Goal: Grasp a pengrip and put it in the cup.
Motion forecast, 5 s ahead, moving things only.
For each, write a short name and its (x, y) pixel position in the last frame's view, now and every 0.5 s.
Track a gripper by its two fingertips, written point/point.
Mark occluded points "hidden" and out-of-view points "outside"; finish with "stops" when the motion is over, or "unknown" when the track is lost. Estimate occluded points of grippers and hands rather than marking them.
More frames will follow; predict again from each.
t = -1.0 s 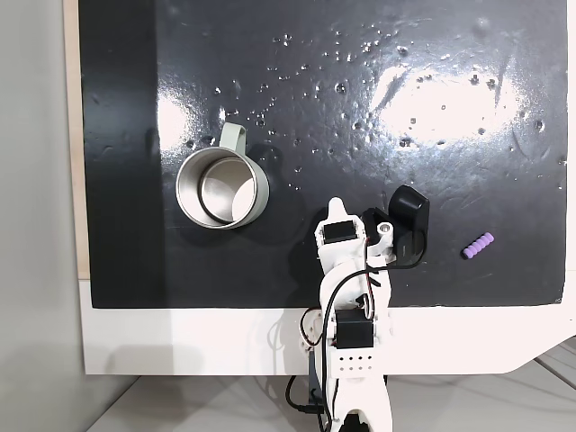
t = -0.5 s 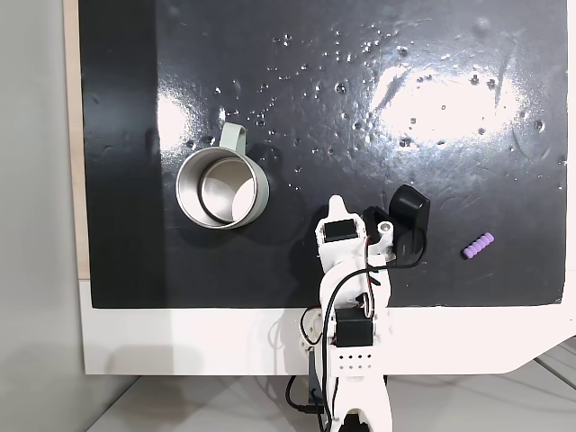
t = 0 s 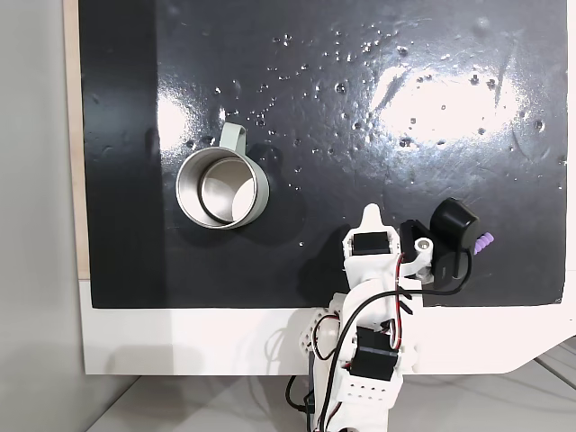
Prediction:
purple pen grip: (478, 246) (478, 246) (478, 246) (478, 246) (478, 246) (467, 243) (401, 219) (334, 194) (280, 179) (243, 179) (214, 179)
gripper: (371, 206)/(371, 206) (443, 241)/(443, 241) (467, 260)/(511, 249) (490, 265)/(535, 251) (484, 258)/(525, 243) (480, 252)/(483, 250) (479, 210)/(481, 210) (395, 165)/(396, 165) (246, 177)/(247, 177) (197, 179)/(198, 178) (194, 182)/(220, 151)

